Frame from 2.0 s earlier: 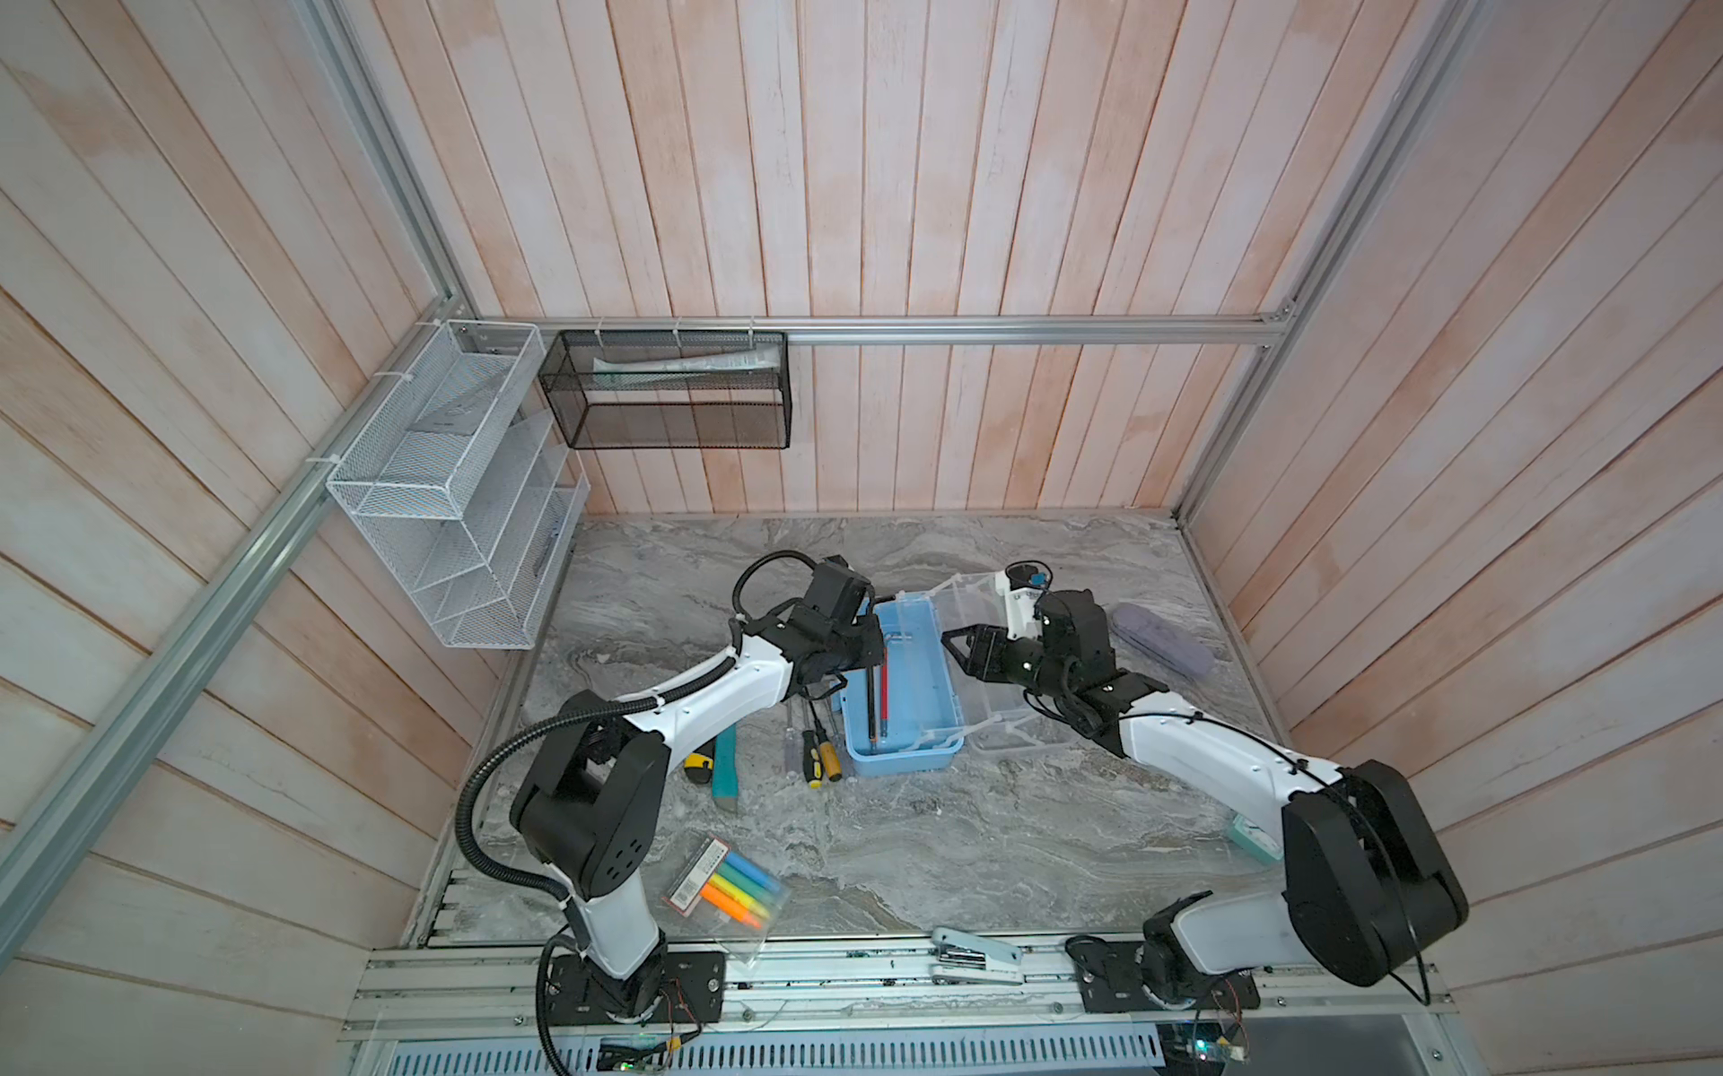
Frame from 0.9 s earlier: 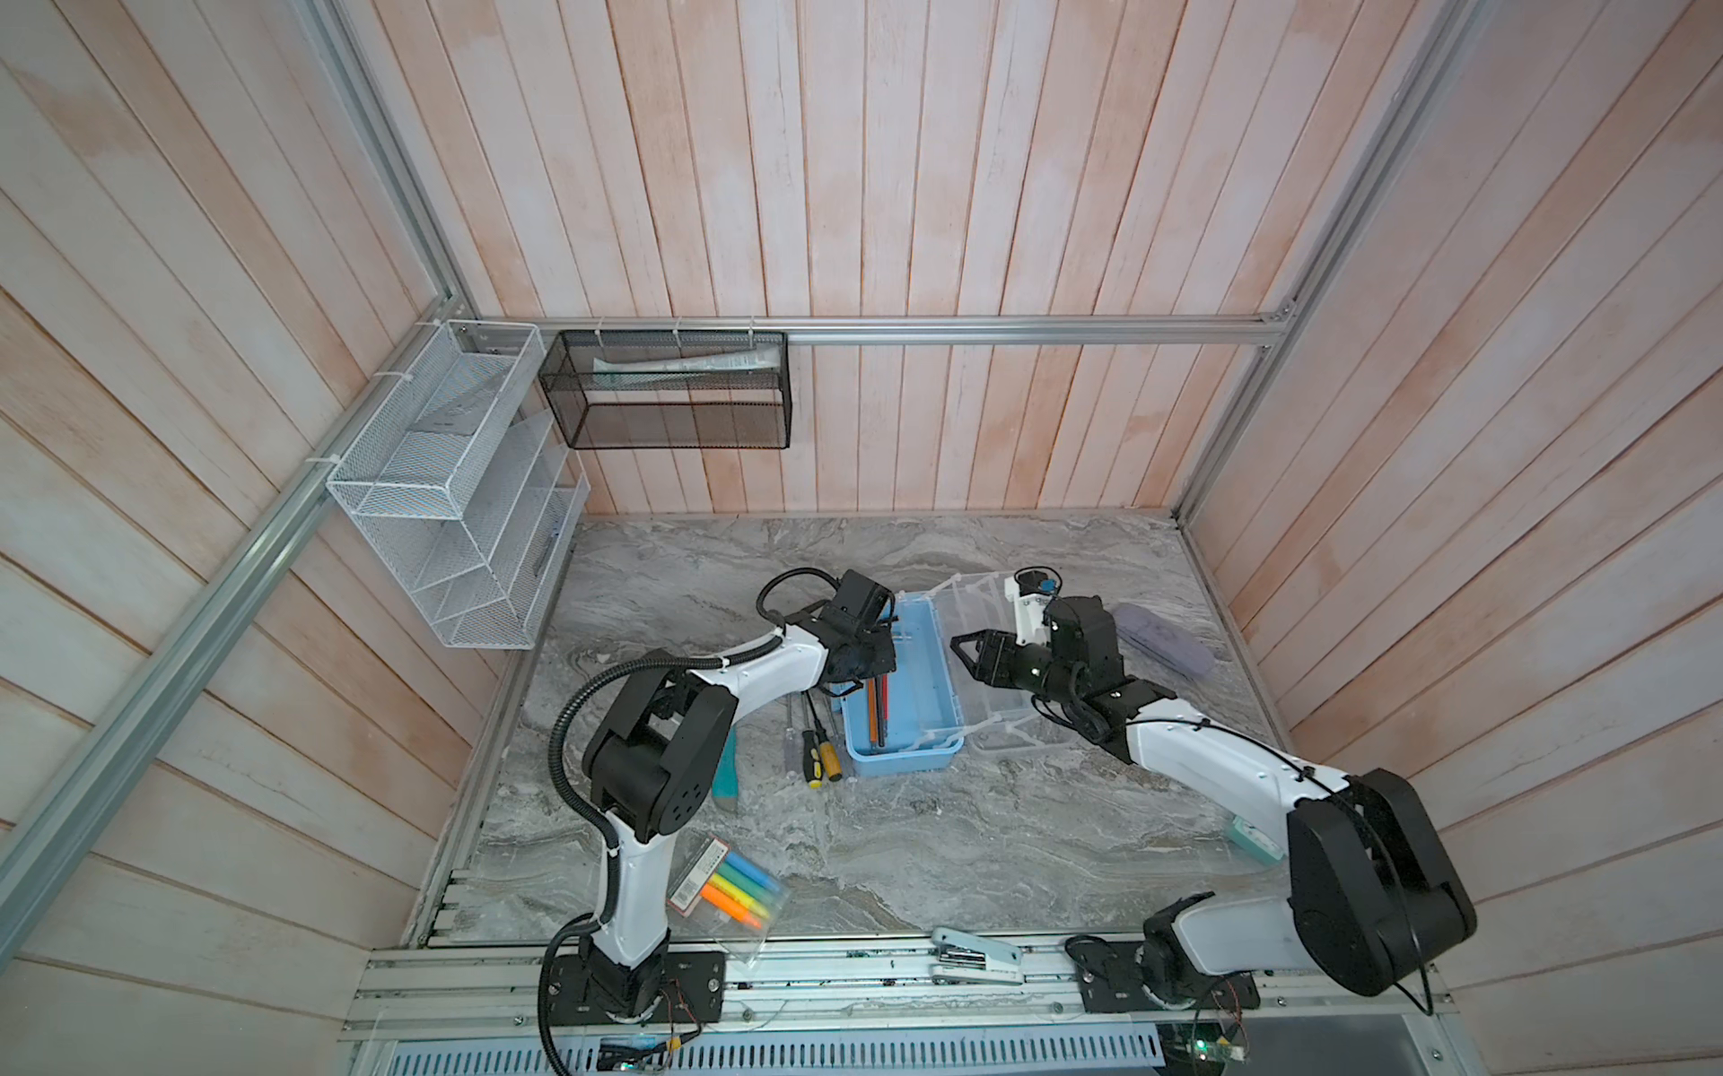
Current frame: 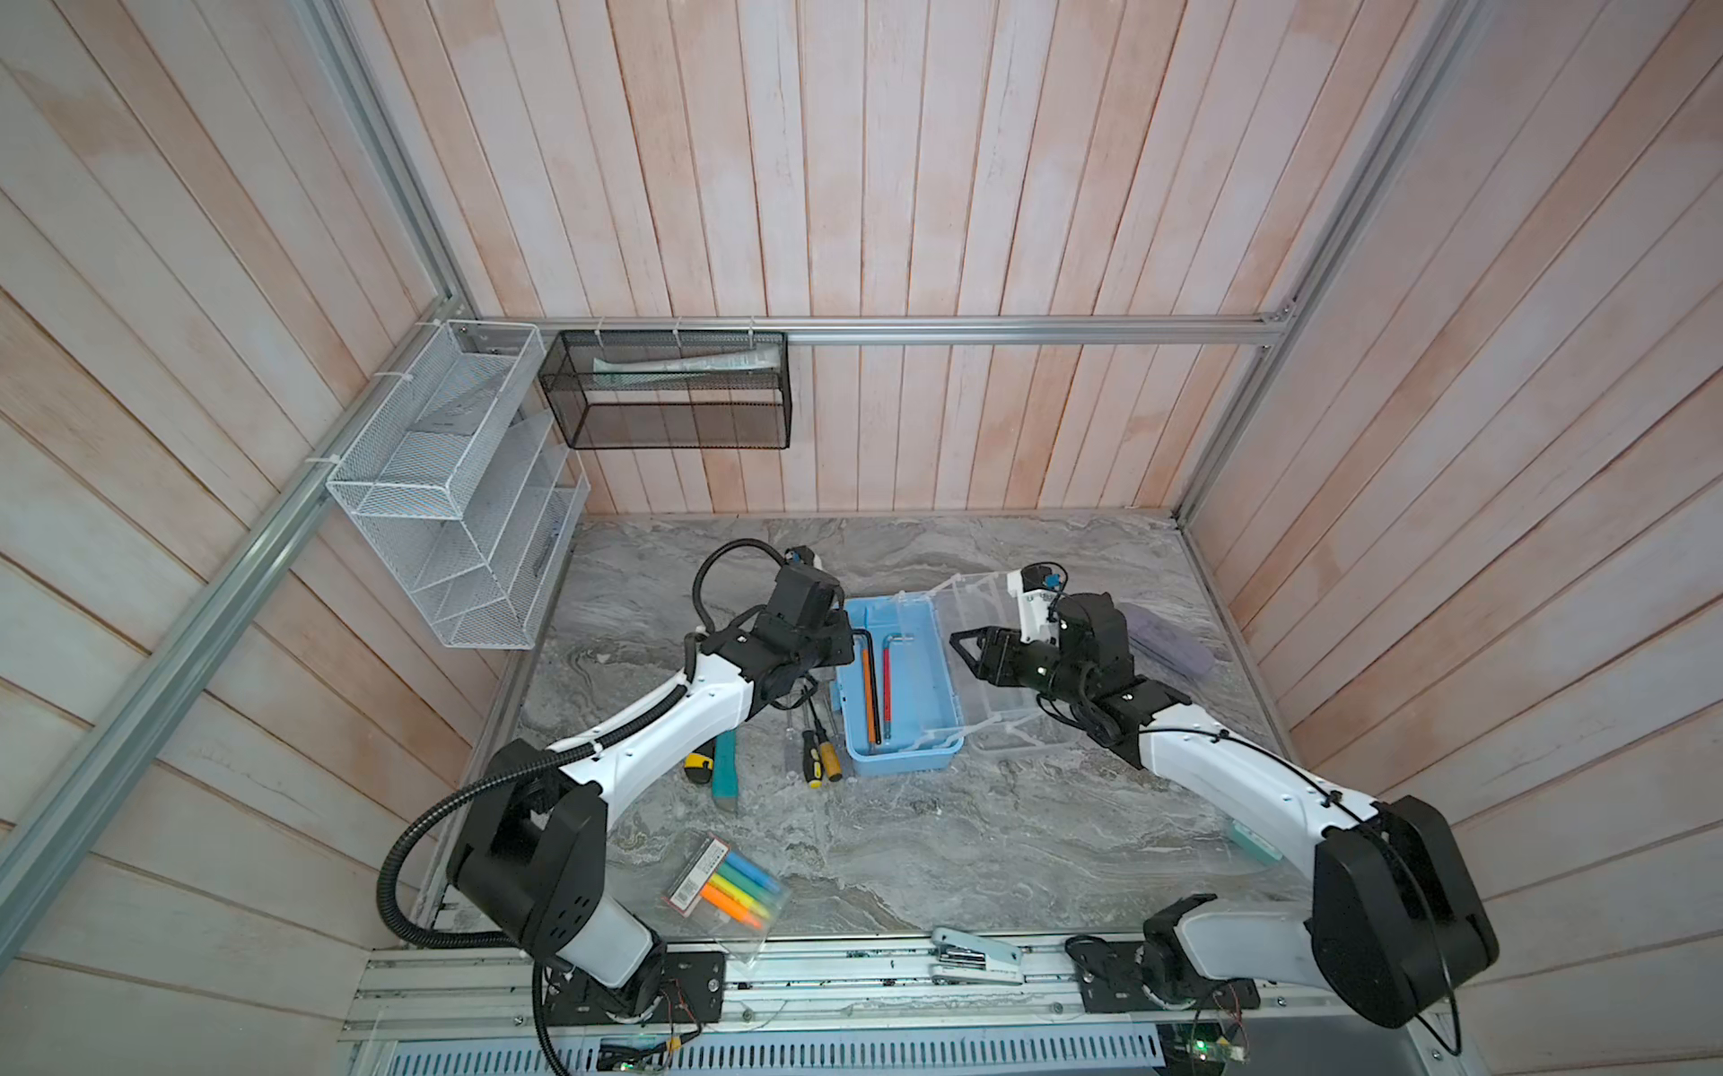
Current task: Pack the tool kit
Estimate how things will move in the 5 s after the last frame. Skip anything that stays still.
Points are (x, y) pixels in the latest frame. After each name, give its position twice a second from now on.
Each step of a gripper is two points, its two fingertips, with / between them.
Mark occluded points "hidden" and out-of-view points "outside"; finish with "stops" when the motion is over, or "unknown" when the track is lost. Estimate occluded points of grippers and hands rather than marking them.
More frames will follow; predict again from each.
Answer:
yellow and black utility knife: (703, 740) (703, 740) (703, 740) (703, 740) (707, 733) (720, 720) (726, 718) (732, 698) (806, 672) (899, 657) (948, 662)
robot's left gripper: (824, 631)/(844, 628) (708, 700)/(740, 692) (684, 738)/(717, 728) (682, 745)/(714, 734) (694, 741)/(722, 731) (701, 725)/(726, 718) (707, 721)/(728, 714) (710, 703)/(732, 695) (798, 678)/(819, 672) (911, 643)/(932, 638) (938, 665)/(958, 658)
robot's right gripper: (951, 638)/(975, 640) (917, 653)/(943, 651) (911, 659)/(936, 657) (911, 662)/(936, 660) (912, 663)/(937, 662) (918, 655)/(943, 654) (918, 655)/(942, 654) (922, 652)/(946, 652) (950, 633)/(974, 633) (971, 639)/(996, 641) (984, 644)/(1008, 646)

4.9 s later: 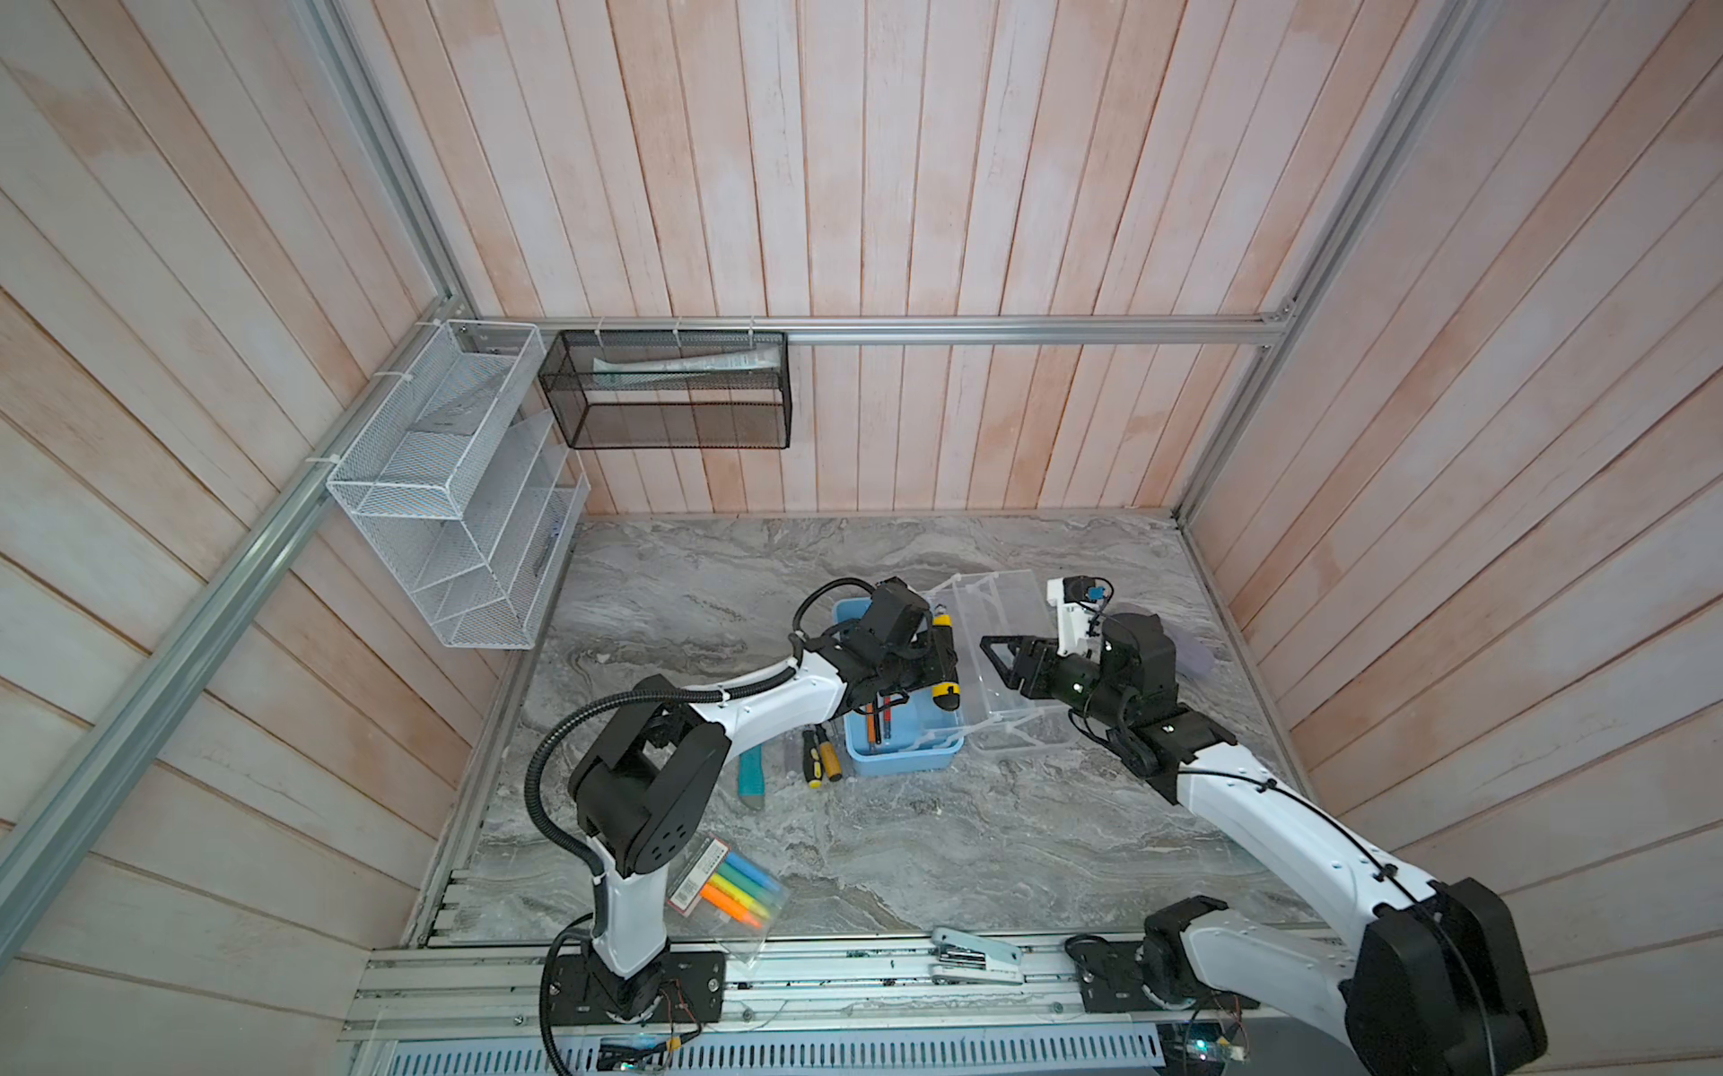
teal utility knife: (751, 753) (751, 753) (751, 753) (751, 753) (752, 753) (754, 753) (756, 753) (764, 748) (768, 734) (802, 697) (863, 681)
robot's left gripper: (935, 665)/(954, 658) (945, 661)/(970, 652) (908, 630)/(938, 623) (781, 694)/(821, 690) (738, 738)/(776, 731) (737, 750)/(772, 743) (741, 754)/(767, 748) (746, 749)/(765, 745) (749, 740)/(767, 736) (793, 696)/(810, 691) (903, 656)/(919, 653)
robot's right gripper: (983, 641)/(1007, 643) (983, 645)/(1008, 647) (983, 645)/(1008, 647) (964, 649)/(990, 649) (944, 660)/(969, 660) (938, 666)/(963, 665) (938, 666)/(963, 666) (935, 664)/(960, 663) (930, 657)/(955, 656) (941, 648)/(965, 649) (967, 625)/(991, 627)

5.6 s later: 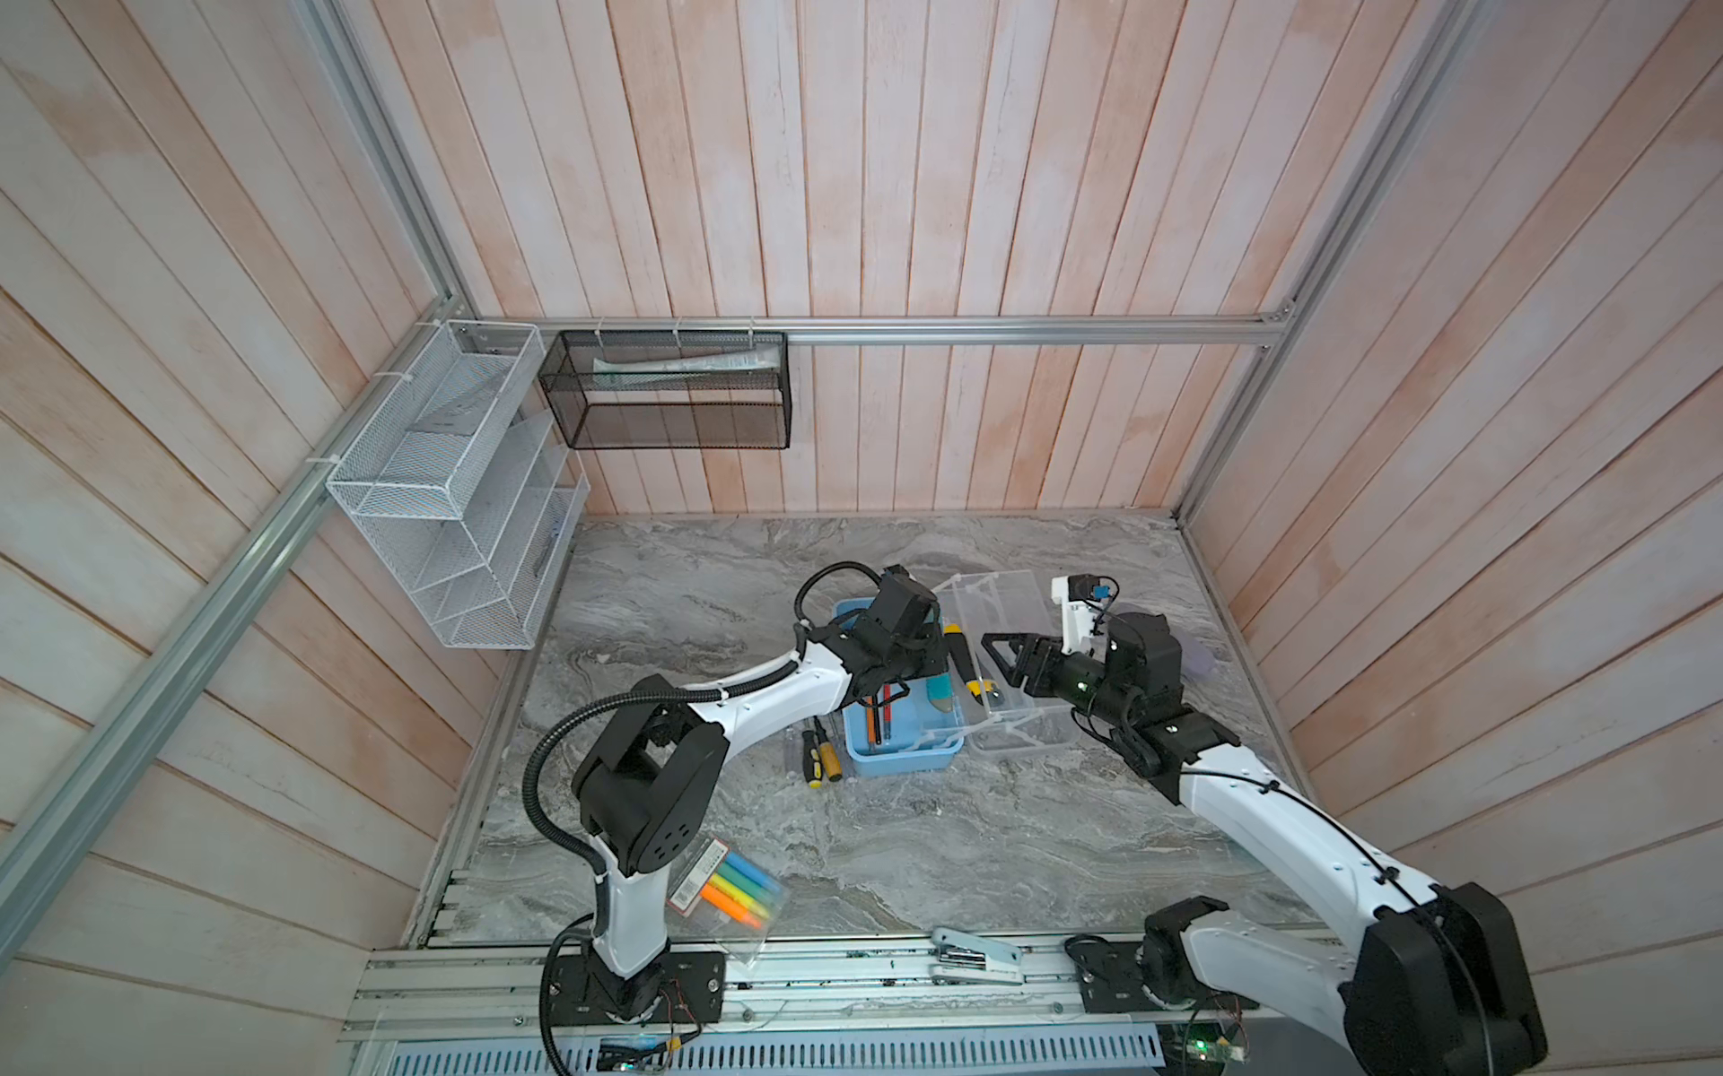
robot's left gripper: (928, 651)/(945, 648) (922, 649)/(951, 643) (867, 631)/(899, 628) (765, 690)/(798, 684) (758, 725)/(788, 718) (774, 738)/(794, 734) (782, 744)/(800, 742) (788, 740)/(797, 740) (770, 732)/(779, 731) (830, 665)/(838, 663) (963, 630)/(971, 628)
robot's right gripper: (985, 638)/(1009, 641) (985, 640)/(1010, 643) (985, 638)/(1010, 640) (945, 645)/(975, 640) (914, 671)/(945, 663) (909, 675)/(940, 668) (906, 672)/(937, 665) (906, 670)/(936, 663) (911, 659)/(941, 653) (958, 620)/(986, 620) (1020, 599)/(1048, 604)

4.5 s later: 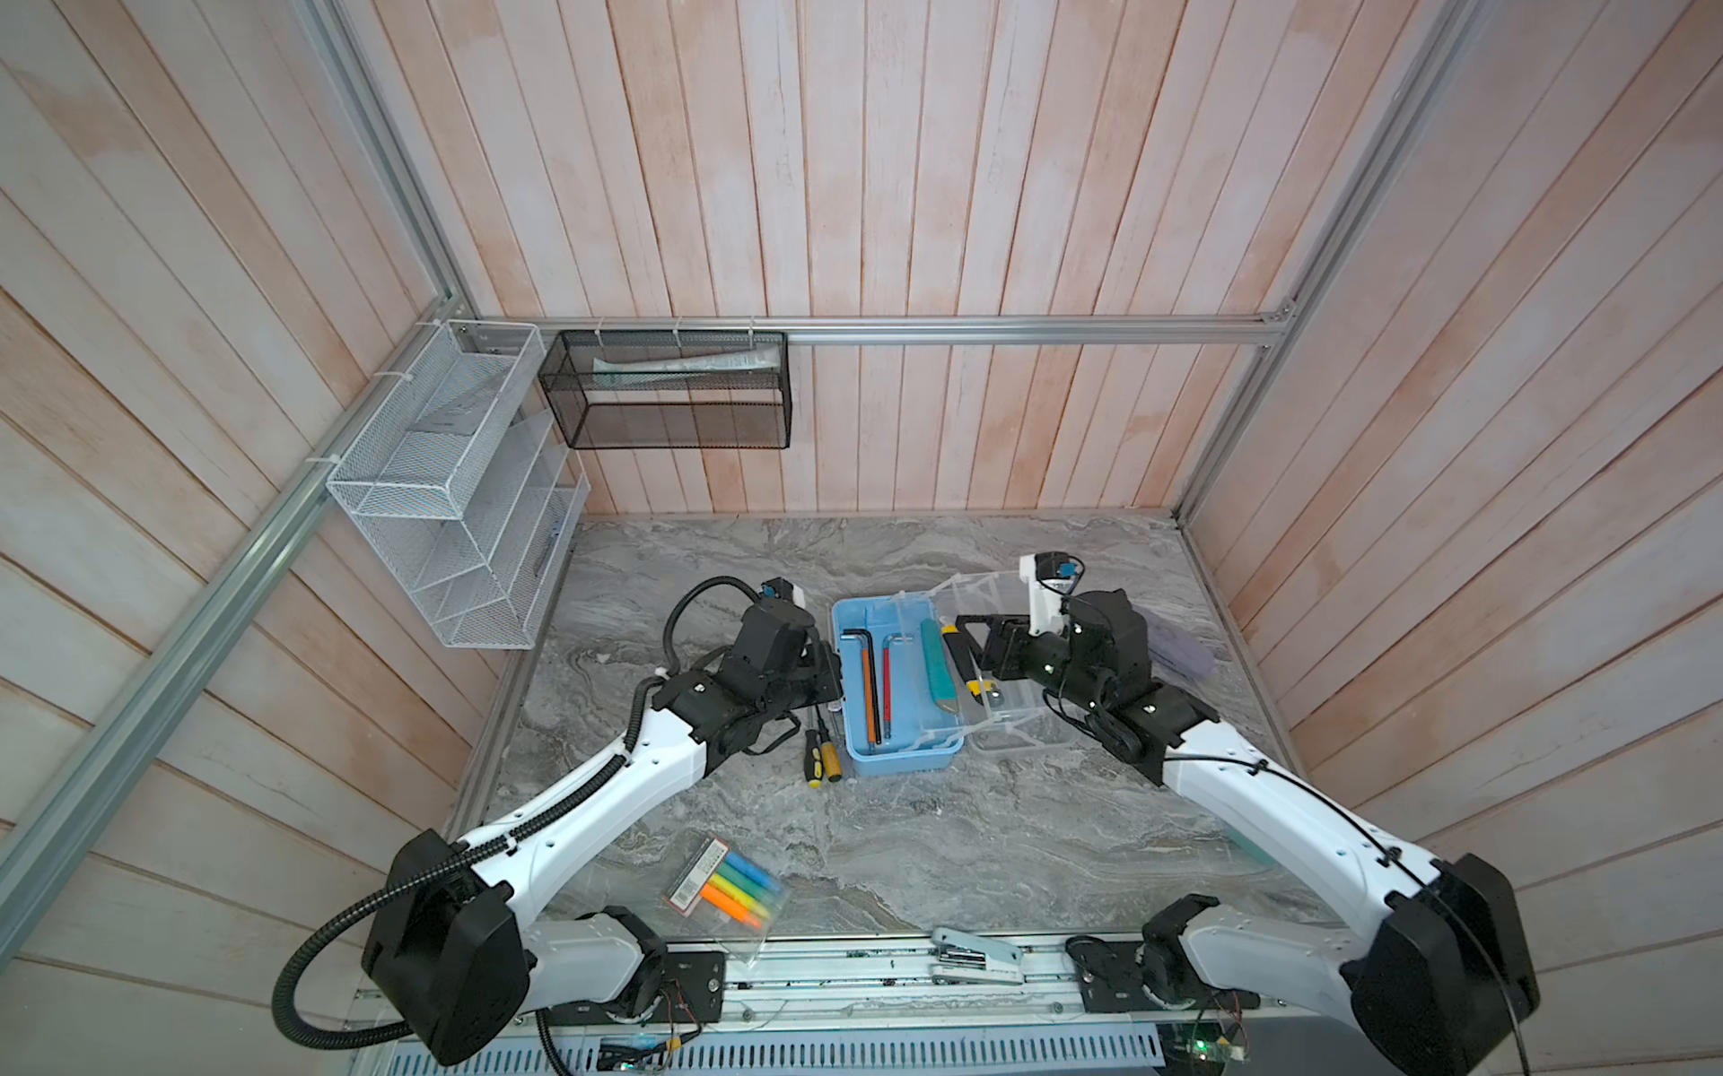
robot's left gripper: (830, 665)/(838, 663) (963, 630)/(971, 628) (993, 642)/(1001, 639) (995, 644)/(1005, 641) (969, 632)/(989, 626) (839, 638)/(880, 632) (770, 730)/(817, 720) (780, 744)/(816, 737) (783, 741)/(814, 736) stops
robot's right gripper: (958, 620)/(986, 620) (1020, 599)/(1048, 604) (1034, 611)/(1062, 616) (1034, 612)/(1062, 617) (1030, 613)/(1059, 618) (985, 638)/(1014, 639) (966, 654)/(996, 654) stops

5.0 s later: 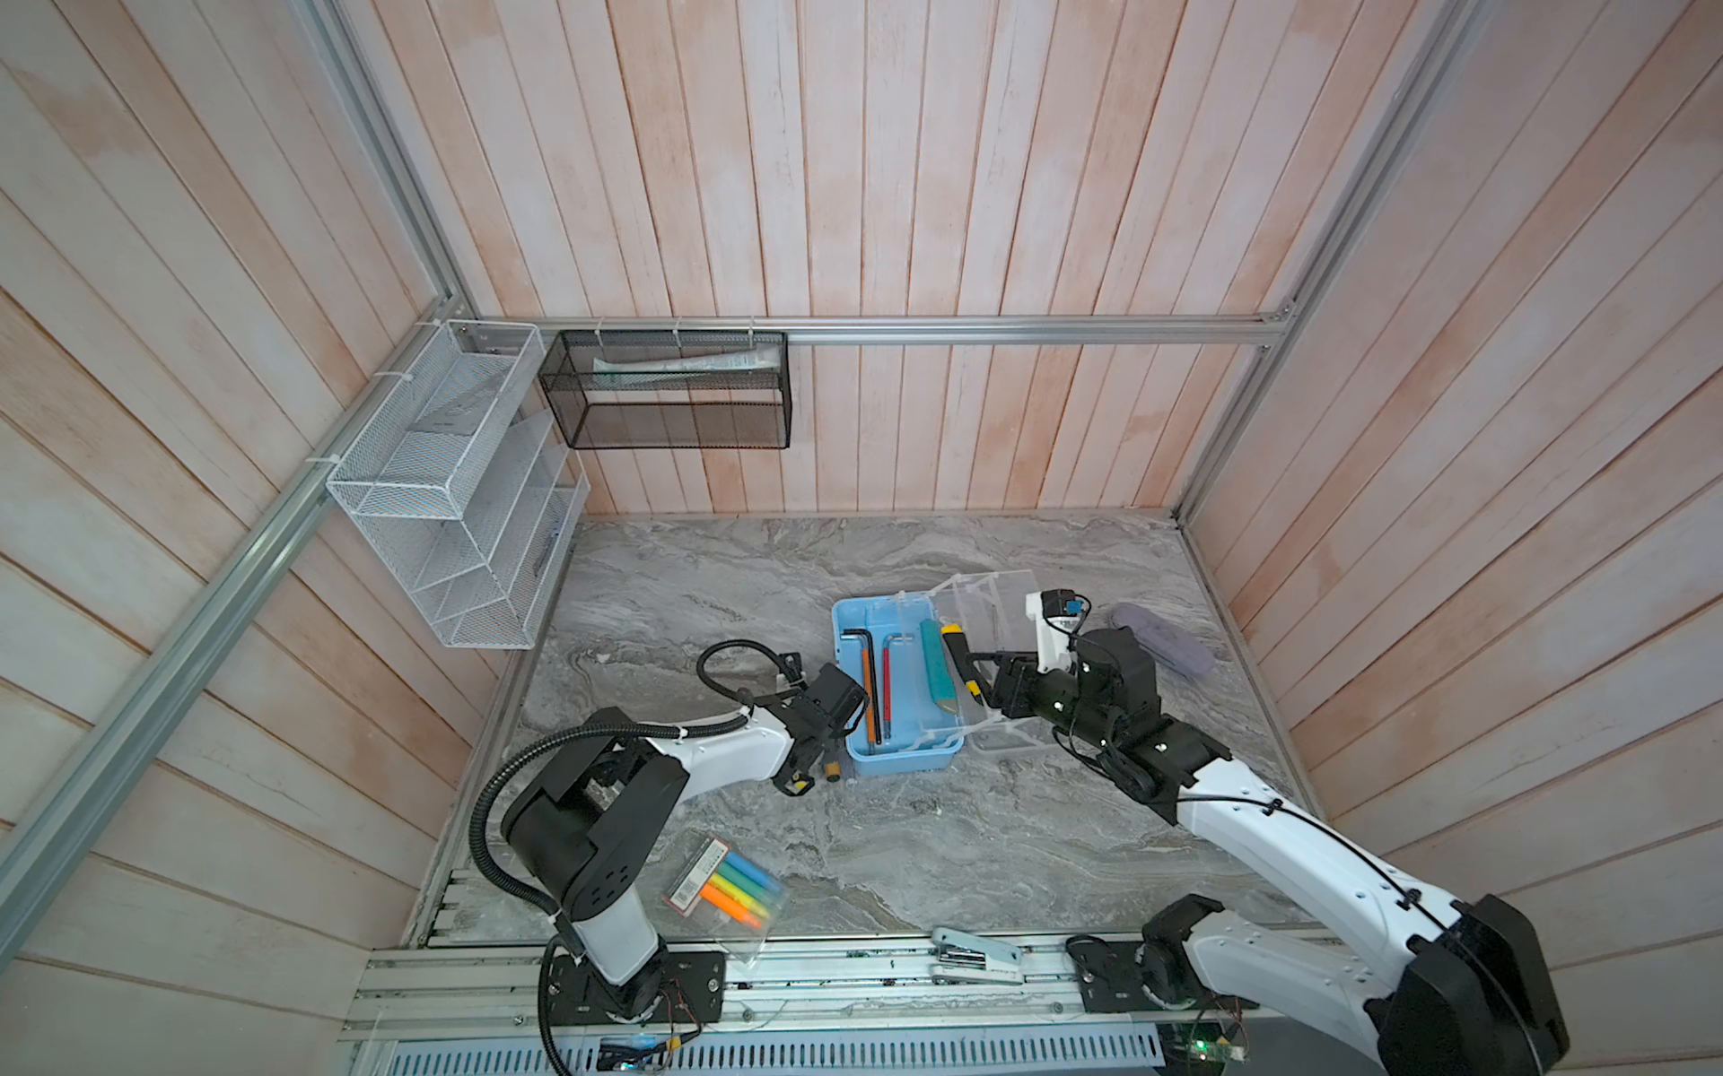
black and yellow screwdriver: (805, 745) (805, 740) (815, 705) (905, 651) (974, 641) (988, 648) stops
robot's left gripper: (788, 740)/(802, 738) (791, 737)/(798, 736) (788, 709)/(797, 707) (918, 619)/(926, 619) (984, 619)/(992, 618) (991, 624)/(999, 623) (982, 627)/(1006, 624) (942, 623)/(975, 622) (800, 700)/(839, 696) (790, 744)/(827, 738) (808, 750)/(840, 745)
robot's right gripper: (966, 658)/(993, 657) (963, 658)/(989, 657) (983, 642)/(1009, 645) (1028, 617)/(1054, 624) (1039, 624)/(1066, 632) (1040, 634)/(1066, 642) (1036, 640)/(1064, 648) (1033, 639)/(1060, 645) (1000, 650)/(1028, 652) (976, 666)/(1005, 666) (971, 672)/(1001, 671)

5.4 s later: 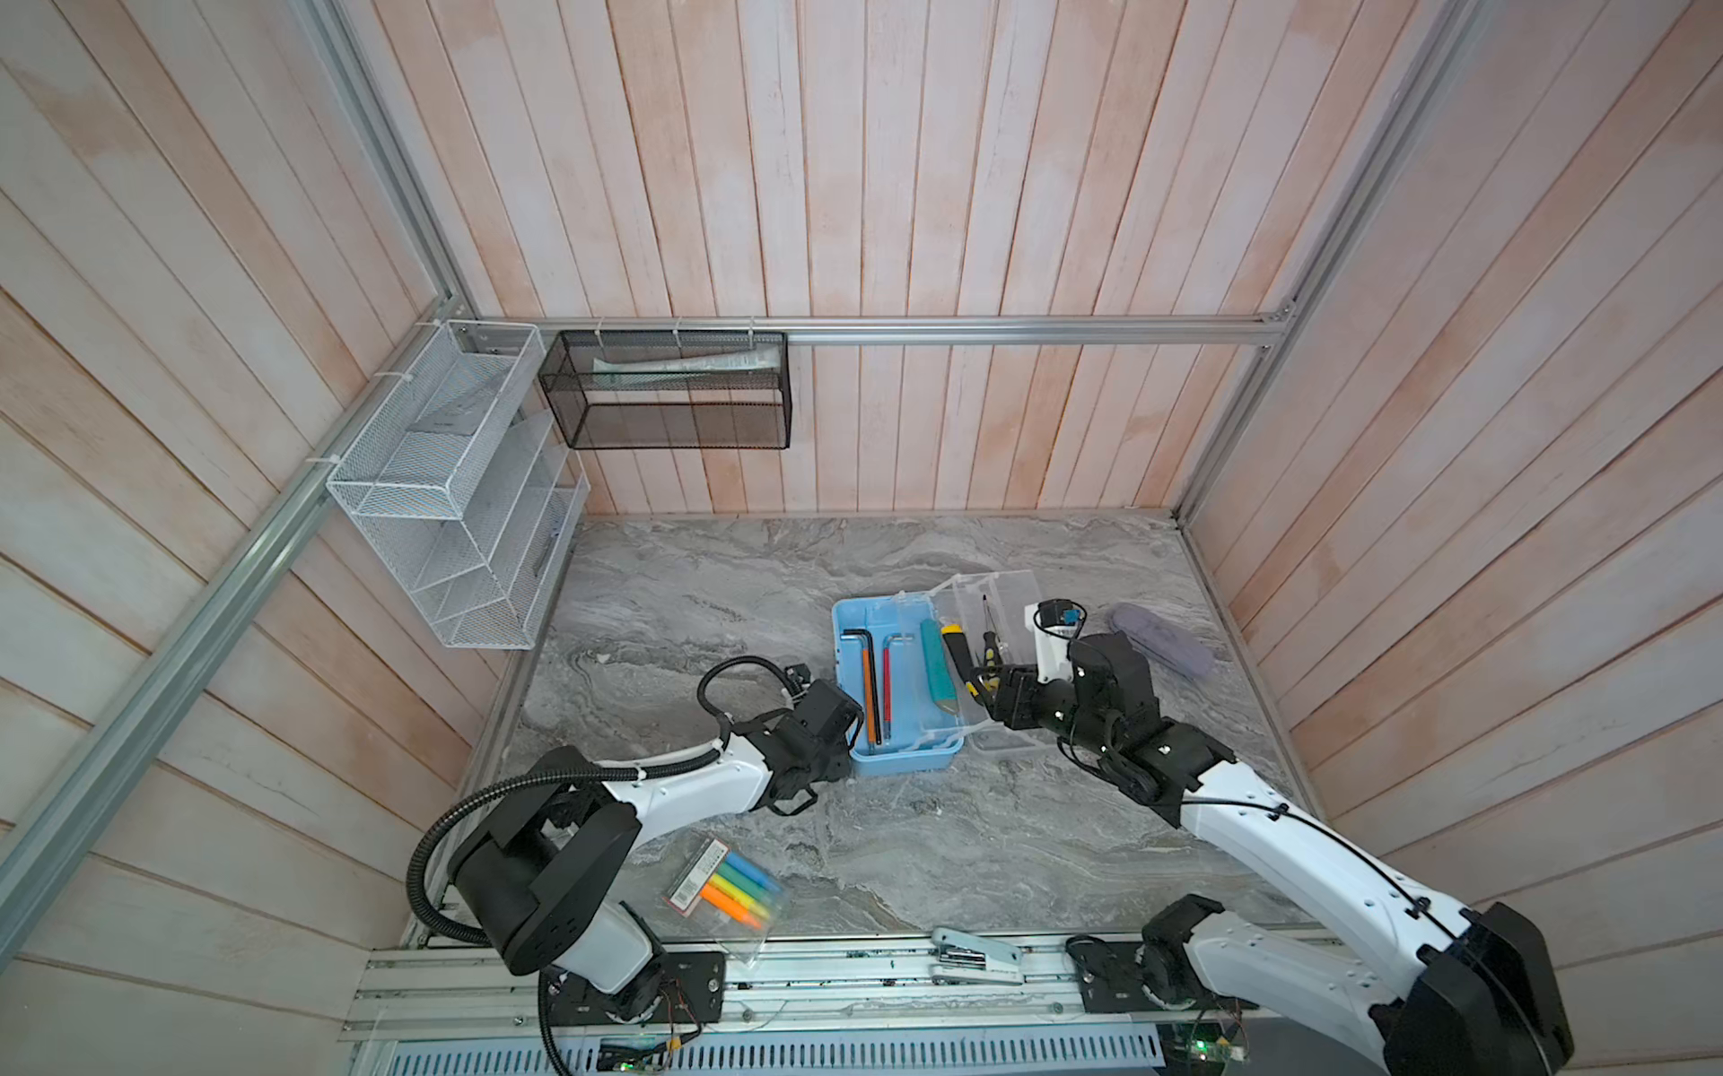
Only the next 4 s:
orange-handled screwdriver: hidden hidden hidden hidden hidden hidden hidden (986, 611) (1020, 619)
robot's left gripper: (809, 753)/(837, 748) (809, 753)/(830, 750) (809, 746)/(826, 744) (803, 748)/(822, 746) (802, 749)/(815, 748) (781, 740)/(795, 738) (873, 643)/(886, 641) (998, 635)/(1011, 632) (1025, 637)/(1036, 632)
robot's right gripper: (971, 672)/(1000, 672) (970, 671)/(999, 670) (968, 669)/(997, 668) (966, 667)/(995, 667) (964, 665)/(993, 665) (963, 663)/(991, 663) (1014, 630)/(1041, 634) (1051, 630)/(1079, 637) (1068, 632)/(1097, 639)

